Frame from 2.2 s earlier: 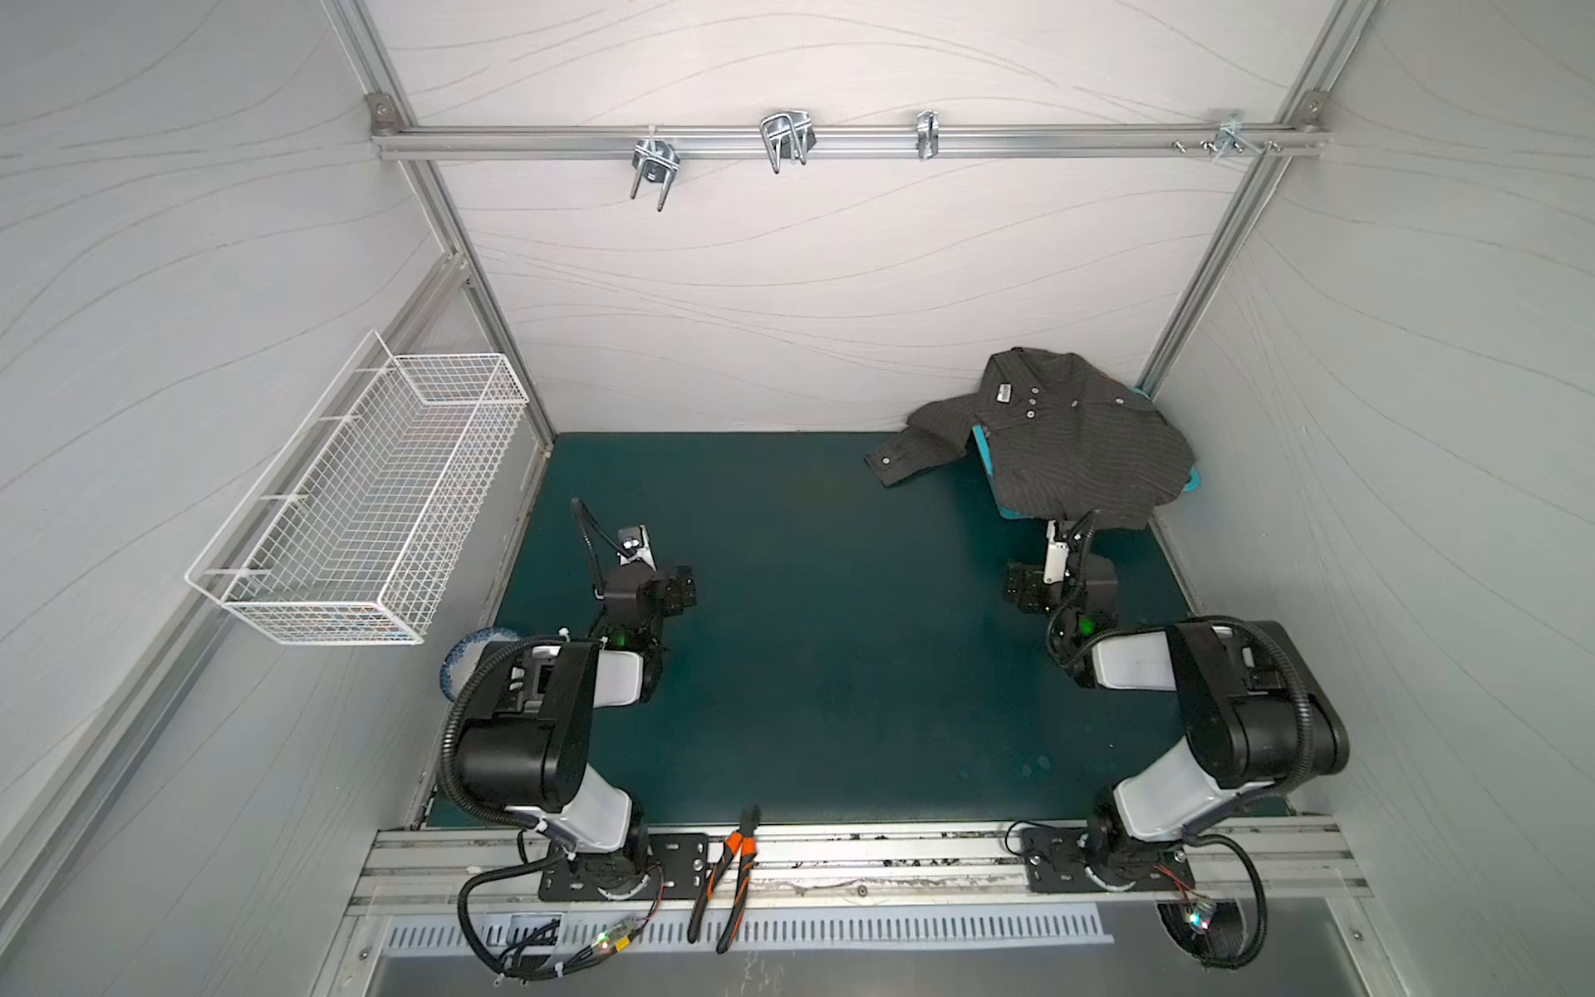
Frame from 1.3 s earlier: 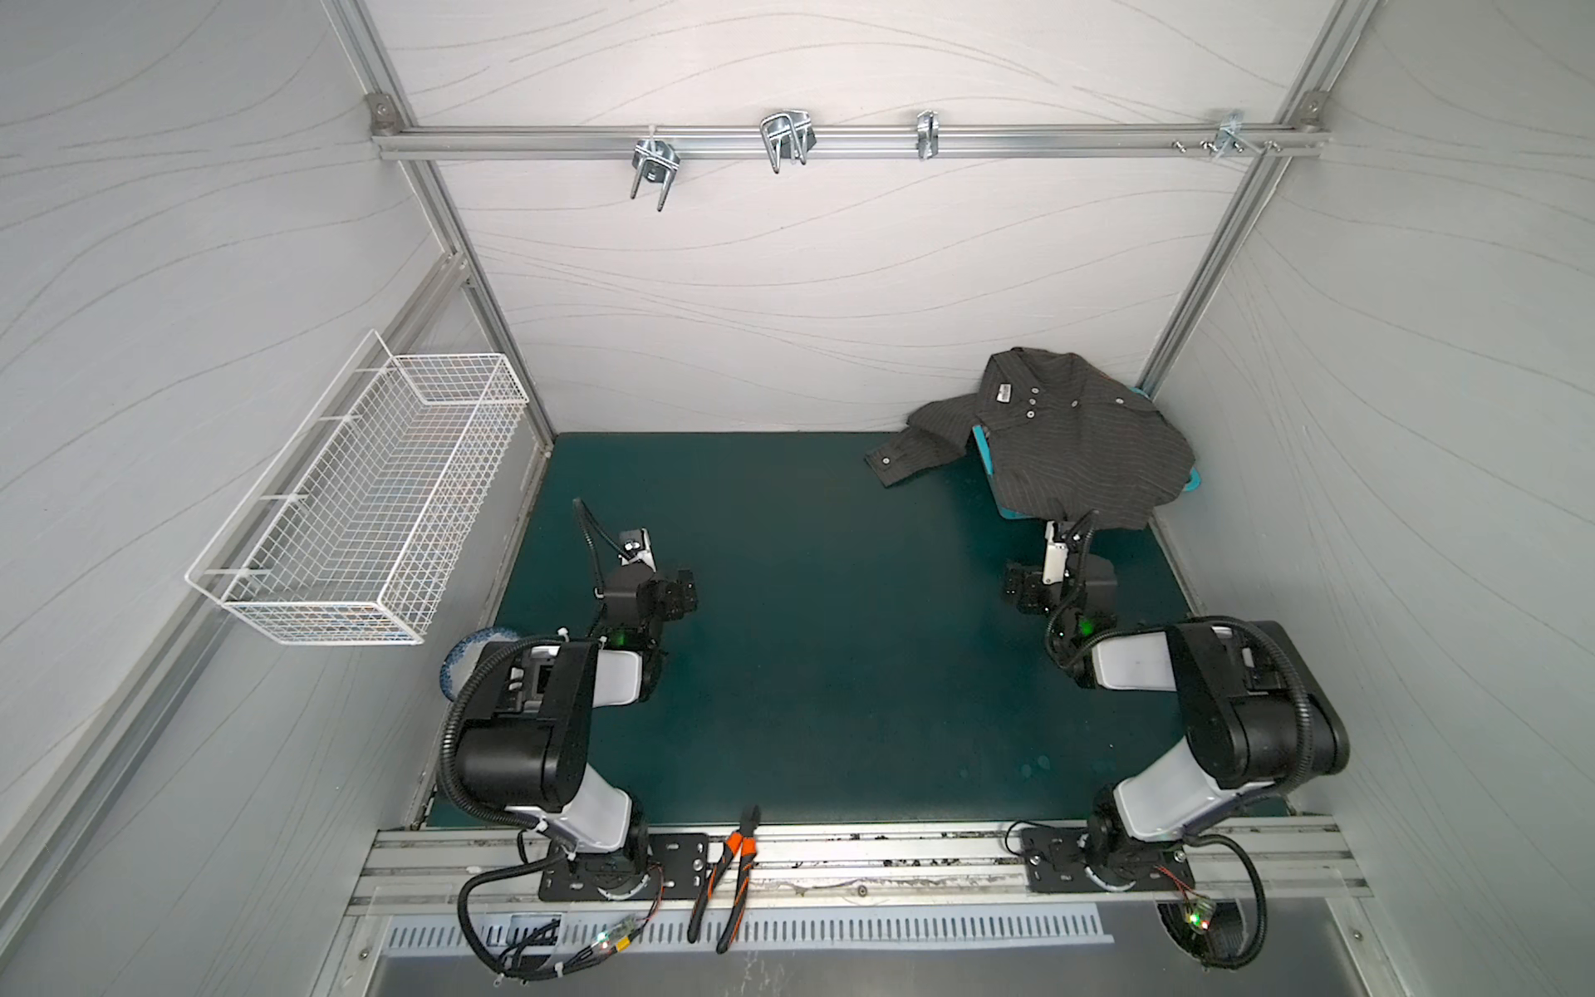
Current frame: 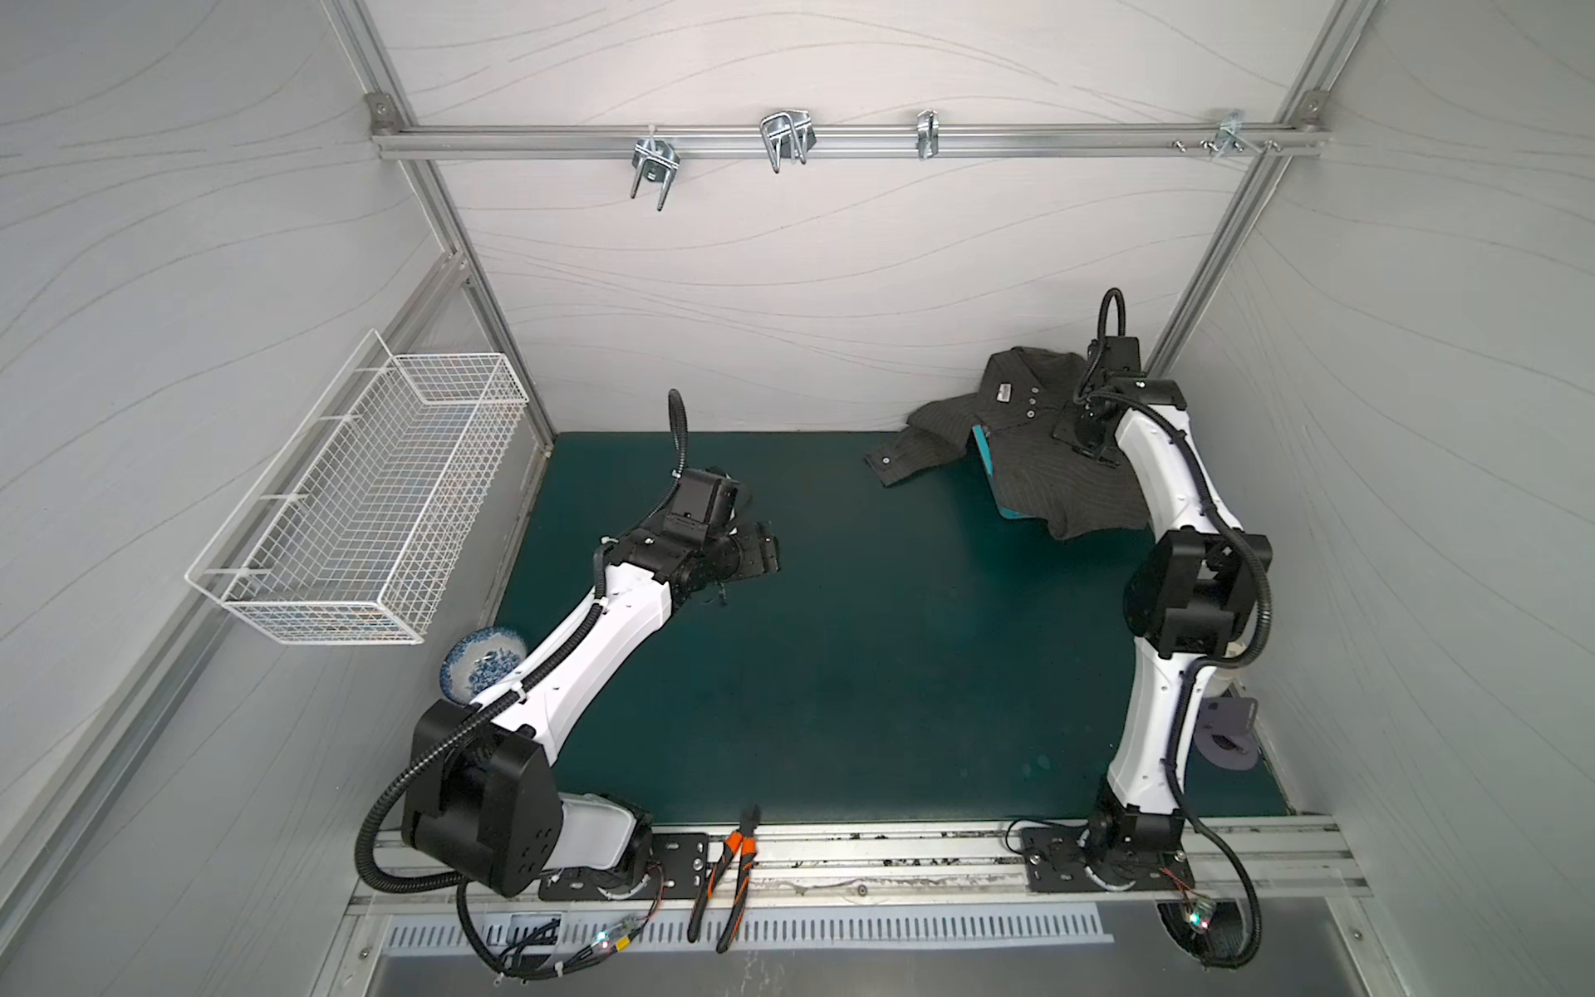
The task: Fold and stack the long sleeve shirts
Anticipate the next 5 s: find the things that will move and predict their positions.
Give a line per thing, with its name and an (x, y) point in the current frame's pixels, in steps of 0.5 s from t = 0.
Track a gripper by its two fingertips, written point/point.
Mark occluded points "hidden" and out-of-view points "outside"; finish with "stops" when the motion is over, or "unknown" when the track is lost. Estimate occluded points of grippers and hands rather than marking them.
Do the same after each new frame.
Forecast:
dark gray pinstriped shirt: (1062, 441) (1062, 440) (1059, 433) (1039, 422) (895, 487) (802, 605) (795, 655) (795, 653) (797, 648) (872, 584) (908, 523)
robot's left gripper: (727, 556)/(775, 546) (745, 560)/(774, 554) (746, 559)/(771, 553) (745, 554)/(763, 548) (701, 555)/(701, 555) (696, 611)/(708, 603) (692, 649)/(731, 622) (687, 679)/(722, 654) (686, 689)/(722, 663) (699, 677)/(738, 647) (722, 668)/(761, 635)
robot's right gripper: (1061, 437)/(1098, 451) (1052, 473)/(1060, 475) (1062, 455)/(1063, 455) (1063, 381)/(1064, 381) (938, 330)/(939, 330) (925, 577)/(960, 595) (838, 554)/(885, 538) (790, 582)/(827, 554) (804, 563)/(805, 563) (984, 422)/(985, 422) (911, 502)/(912, 502)

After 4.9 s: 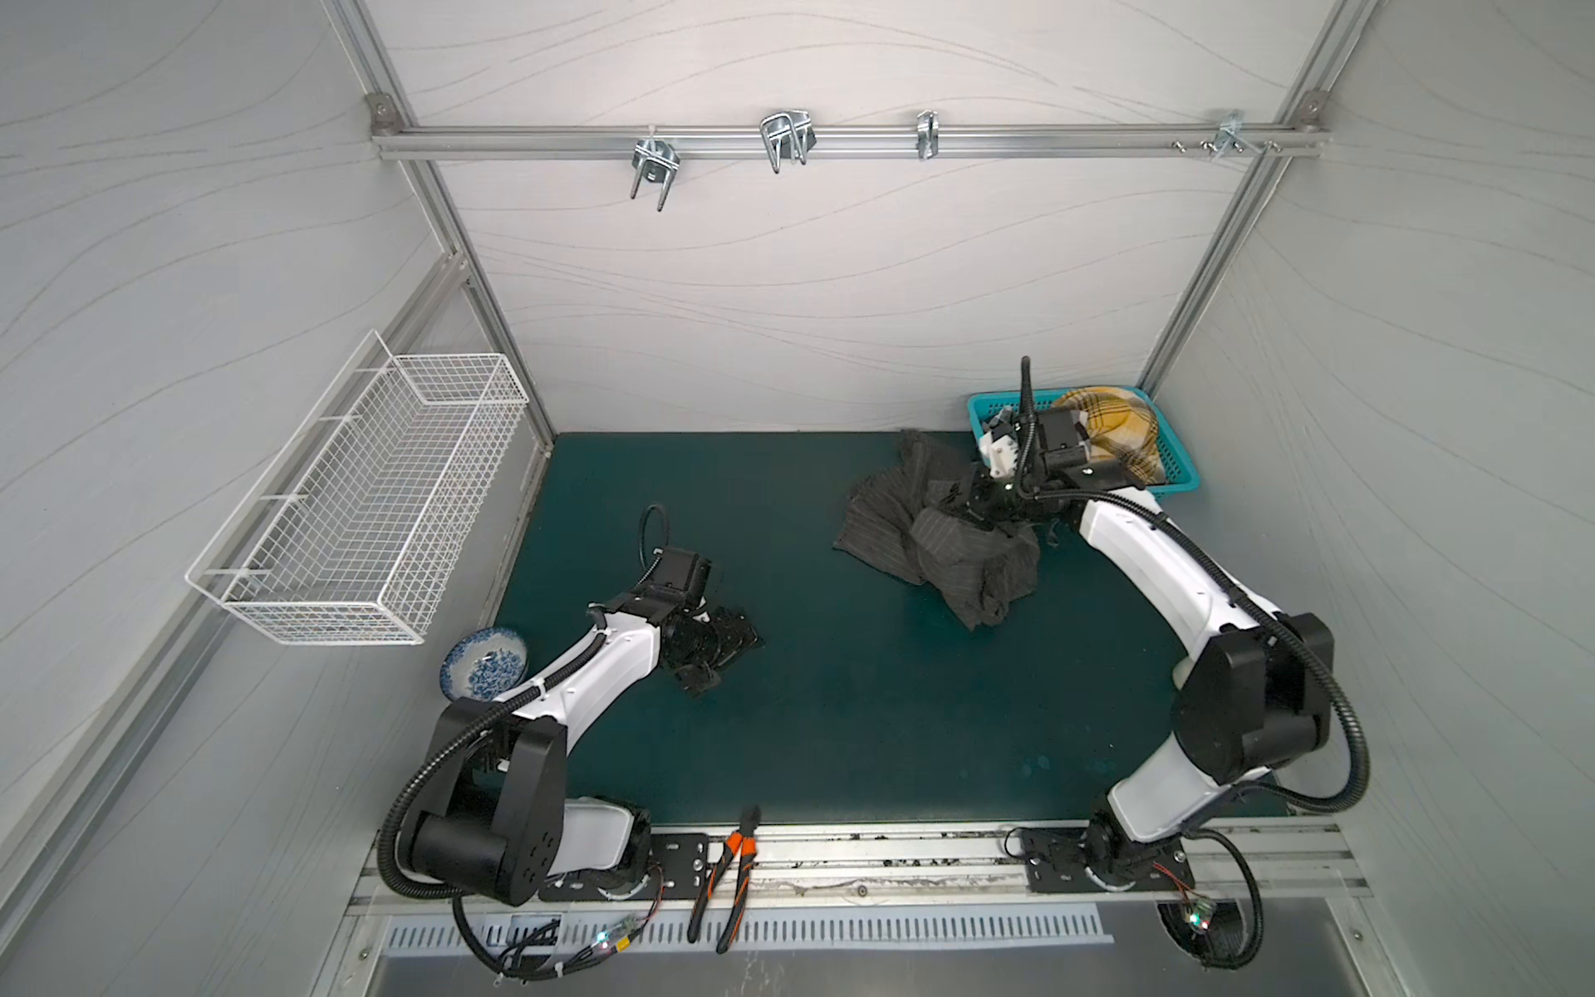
dark gray pinstriped shirt: (940, 528) (833, 517) (797, 561) (800, 561) (800, 561) (800, 561) (800, 561) (826, 553) (867, 578) stops
robot's left gripper: (721, 674)/(762, 642) (694, 638)/(727, 605) (682, 653)/(720, 620) (683, 643)/(724, 610) (678, 598)/(709, 570) (677, 589)/(710, 556) (677, 596)/(710, 565) (660, 541)/(693, 506) (655, 669)/(697, 625) (755, 581)/(805, 568) (848, 602)/(878, 618)
robot's right gripper: (942, 505)/(943, 506) (825, 411)/(826, 412) (900, 565)/(925, 579) (867, 593)/(908, 591) (827, 534)/(836, 534) (817, 515)/(843, 515) (836, 545)/(836, 545) (845, 443)/(845, 443) (797, 756)/(821, 714) (926, 626)/(982, 624) (961, 656)/(1002, 671)

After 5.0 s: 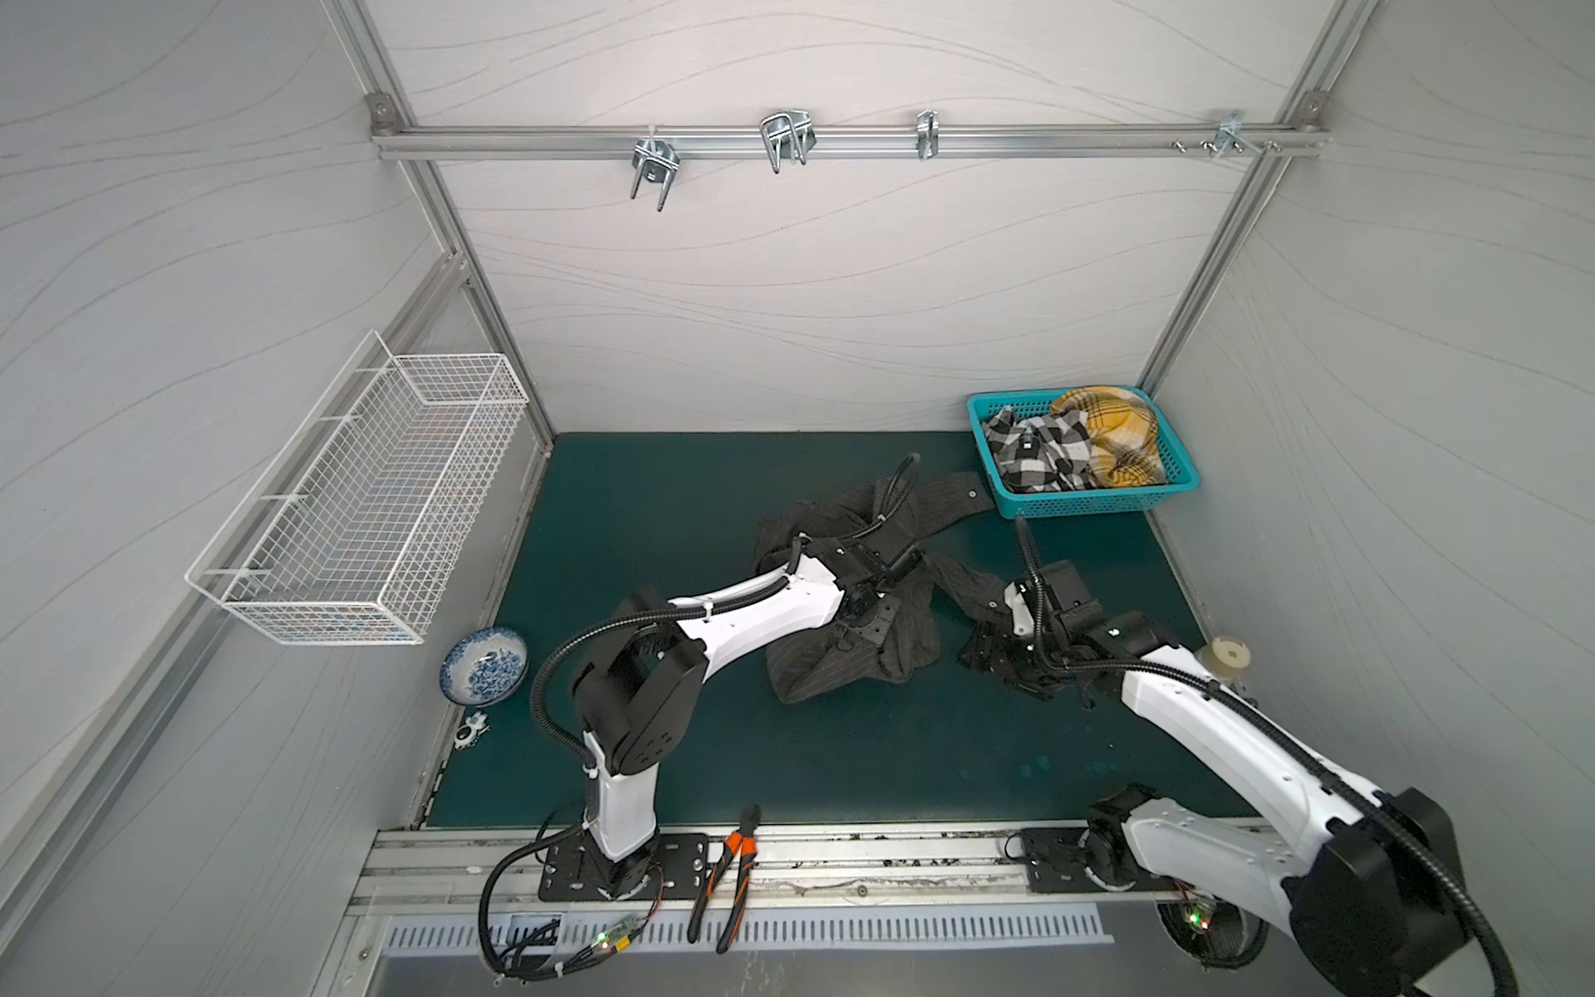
dark gray pinstriped shirt: (867, 578) (868, 580) (864, 581) (851, 582) (840, 583) (837, 583) (836, 537) (837, 461) (841, 544) (837, 508) (844, 468)
robot's left gripper: (845, 603)/(876, 620) (842, 594)/(859, 604) (836, 549)/(836, 549) (702, 534)/(702, 534) (676, 563)/(676, 563) (661, 572)/(661, 572) (636, 528)/(636, 528) (599, 430)/(599, 430) (660, 709)/(660, 709) (664, 522)/(664, 522) (627, 477)/(627, 477)
robot's right gripper: (961, 656)/(1001, 672) (964, 655)/(999, 671) (959, 651)/(995, 668) (904, 615)/(933, 627) (892, 619)/(914, 626) (901, 634)/(907, 637) (952, 493)/(952, 493) (1061, 378)/(1061, 378) (986, 678)/(986, 678) (961, 466)/(961, 466) (1057, 433)/(1057, 433)

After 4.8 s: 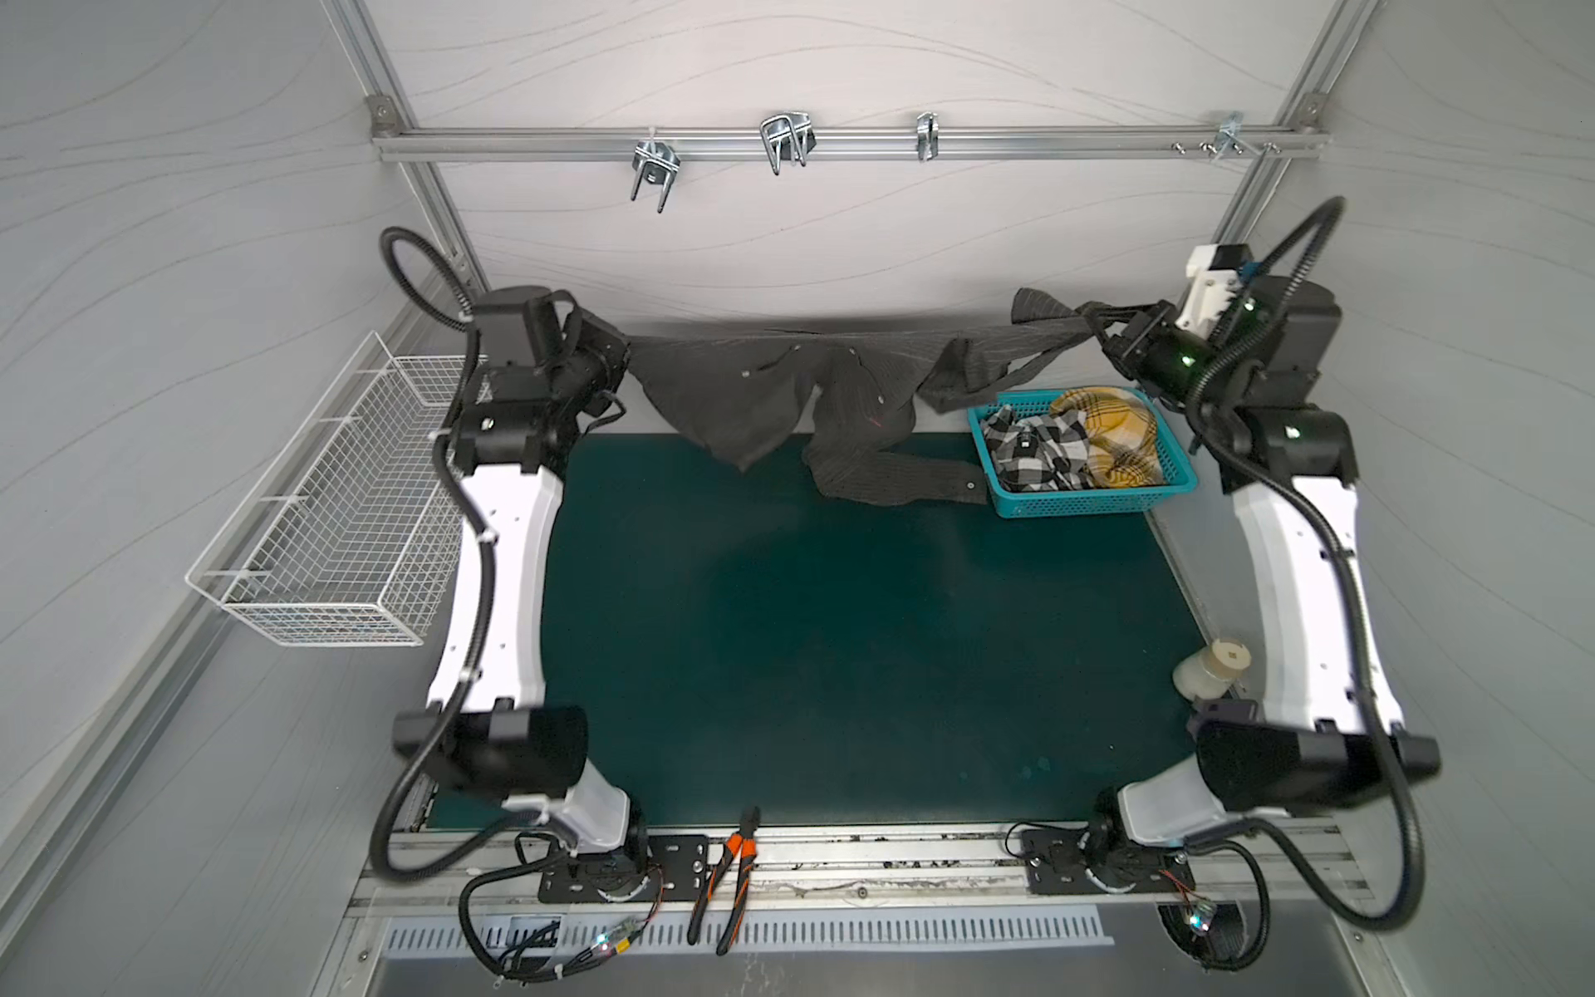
dark gray pinstriped shirt: (852, 401) (832, 568) (816, 568) (812, 568) (812, 568) (812, 568) (812, 568) (812, 568) (810, 567) (807, 566) (820, 576)
robot's left gripper: (618, 342)/(618, 342) (662, 683)/(663, 683) (662, 673)/(662, 672) stops
robot's right gripper: (1093, 315)/(1093, 315) (1020, 634)/(1020, 634) (852, 548)/(876, 538) (894, 588)/(947, 575) (953, 577)/(990, 593) (960, 576)/(965, 578) (930, 498)/(930, 498) (875, 503)/(912, 508) (898, 532)/(938, 538) (931, 592)/(943, 593) (968, 638)/(1009, 645)

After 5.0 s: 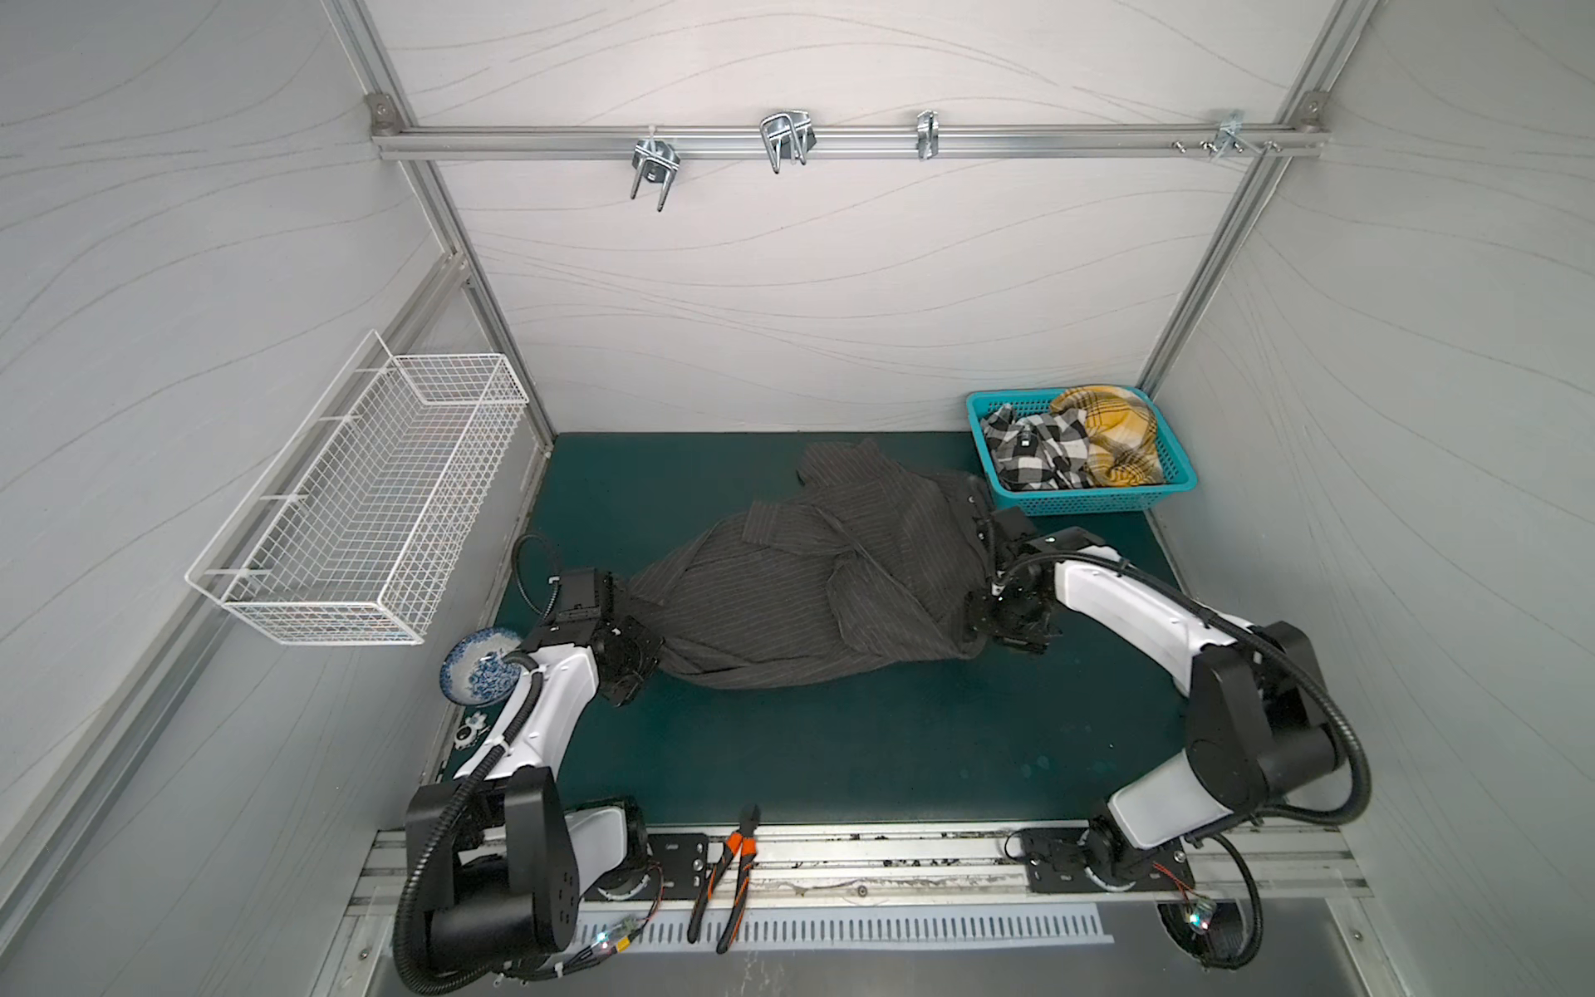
dark gray pinstriped shirt: (820, 576) (820, 576) (820, 573) (820, 558) (826, 563) (832, 568) (832, 577) (807, 553) (790, 543) stops
robot's left gripper: (655, 662)/(655, 662) (653, 663)/(653, 662) (645, 664)/(645, 664) (635, 625)/(635, 625) (605, 461)/(605, 461) (653, 672)/(653, 671) (651, 688)/(651, 688) (605, 651)/(605, 651) (623, 688)/(623, 688) stops
robot's right gripper: (968, 638)/(1009, 645) (968, 593)/(989, 607) (970, 601)/(981, 609) (969, 549)/(969, 549) (1035, 328)/(1035, 328) (1002, 636)/(1002, 636) (998, 659)/(1004, 663) (940, 551)/(940, 551) (985, 615)/(1018, 630) (934, 570)/(964, 576) (924, 567)/(944, 571)

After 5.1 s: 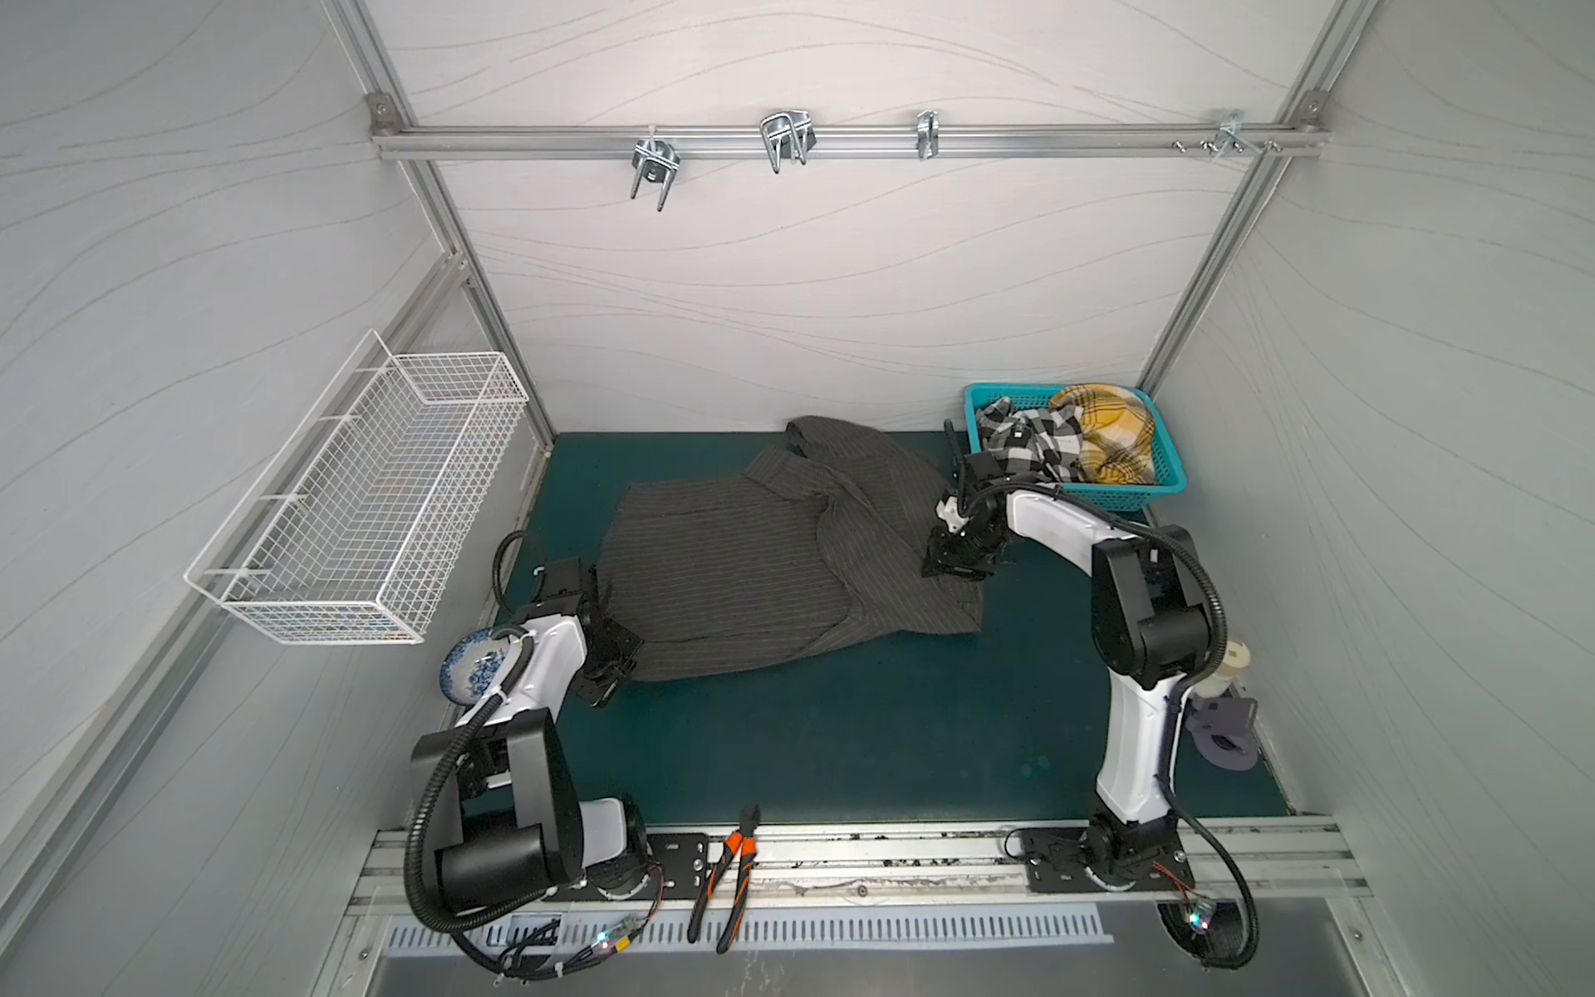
dark gray pinstriped shirt: (793, 548) (793, 548) (793, 551) (795, 536) (795, 533) (795, 533) (797, 552) (801, 574) (802, 588) stops
robot's left gripper: (623, 676)/(623, 676) (622, 681)/(622, 681) (620, 680)/(620, 680) (614, 661)/(614, 661) (618, 612)/(618, 612) (615, 606)/(635, 580) (665, 633)/(679, 617) (663, 644)/(676, 630) (673, 616)/(691, 602) (739, 567)/(755, 559) (744, 580)/(760, 571)
robot's right gripper: (924, 573)/(945, 577) (934, 593)/(943, 594) (946, 593)/(946, 593) (963, 556)/(963, 556) (923, 509)/(923, 509) (928, 545)/(928, 545) (921, 563)/(953, 574) (930, 606)/(959, 619) (929, 571)/(968, 582) (842, 511)/(866, 512) (831, 521)/(846, 522)

